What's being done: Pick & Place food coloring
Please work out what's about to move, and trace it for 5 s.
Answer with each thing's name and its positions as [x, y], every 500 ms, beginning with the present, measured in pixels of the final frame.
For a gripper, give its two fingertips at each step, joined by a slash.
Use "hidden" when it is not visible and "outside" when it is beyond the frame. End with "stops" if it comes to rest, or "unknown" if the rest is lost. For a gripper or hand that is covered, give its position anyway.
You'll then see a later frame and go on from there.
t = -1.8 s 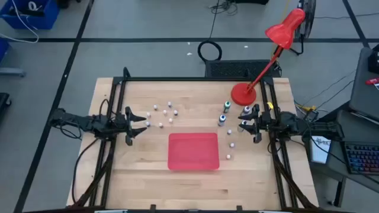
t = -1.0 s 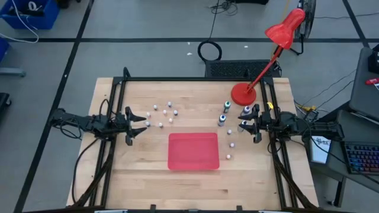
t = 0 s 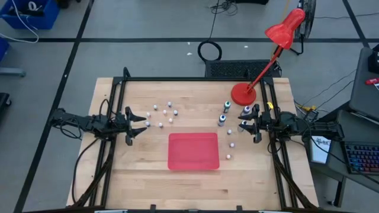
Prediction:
robot's right gripper: [240, 123]/[240, 117] [240, 123]/[240, 117] [240, 123]/[240, 117] [240, 123]/[240, 117] [240, 123]/[240, 117] [240, 123]/[240, 117] [240, 122]/[239, 117] [241, 120]/[240, 114] [226, 153]/[226, 147] [225, 160]/[226, 154] [226, 157]/[228, 151]

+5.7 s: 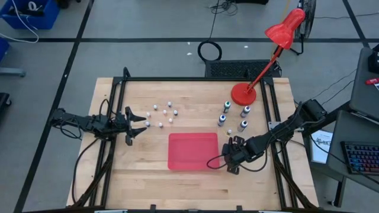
robot's right gripper: [226, 160]/[227, 155] [225, 161]/[226, 155] [224, 160]/[224, 157] [221, 158]/[221, 156] [203, 147]/[204, 145] [192, 151]/[191, 149] [186, 154]/[186, 152] [188, 156]/[187, 148] [216, 140]/[218, 133] [234, 145]/[237, 140] [230, 149]/[234, 144]

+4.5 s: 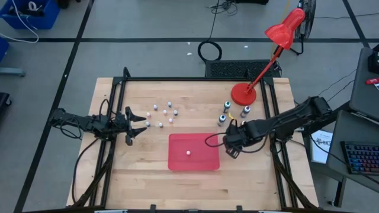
robot's right gripper: [234, 145]/[237, 140] [230, 149]/[234, 144] [228, 145]/[230, 140] [227, 147]/[230, 142] [227, 148]/[230, 143] [229, 147]/[229, 145] [215, 148]/[215, 146] [199, 145]/[199, 142] [198, 147]/[198, 145] [200, 151]/[200, 149] [200, 153]/[200, 147]

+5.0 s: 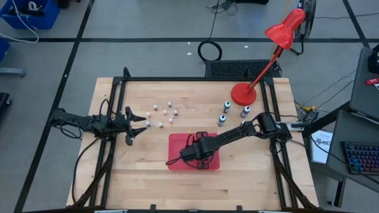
robot's right gripper: [200, 153]/[200, 147] [201, 149]/[201, 143] [221, 136]/[222, 130] [232, 131]/[235, 125] [227, 131]/[231, 125] [225, 133]/[228, 128] [226, 134]/[229, 128] [226, 133]/[228, 129] [223, 134]/[223, 132] [208, 141]/[208, 139] [204, 155]/[204, 153]

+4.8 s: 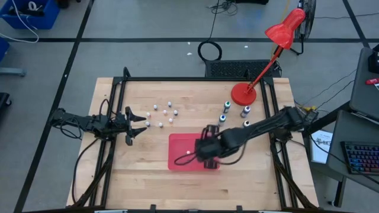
robot's right gripper: [204, 148]/[204, 146] [205, 158]/[205, 156] [207, 161]/[207, 159] [206, 164]/[207, 157] [212, 151]/[213, 145] [223, 131]/[226, 126] [246, 126]/[252, 119] [242, 127]/[248, 120] [240, 129]/[245, 123] [237, 129]/[240, 126] [218, 134]/[219, 130]

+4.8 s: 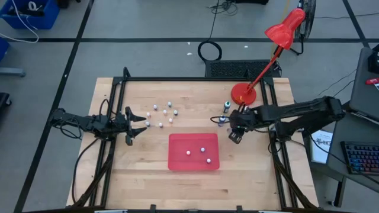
robot's right gripper: [232, 129]/[234, 126] [207, 149]/[207, 143] [207, 149]/[207, 143] [211, 149]/[211, 144] [210, 150]/[210, 145] [212, 152]/[212, 142] [214, 131]/[217, 123] [218, 113]/[223, 107] [221, 119]/[225, 112] [219, 123]/[222, 117] [217, 123]/[220, 117]

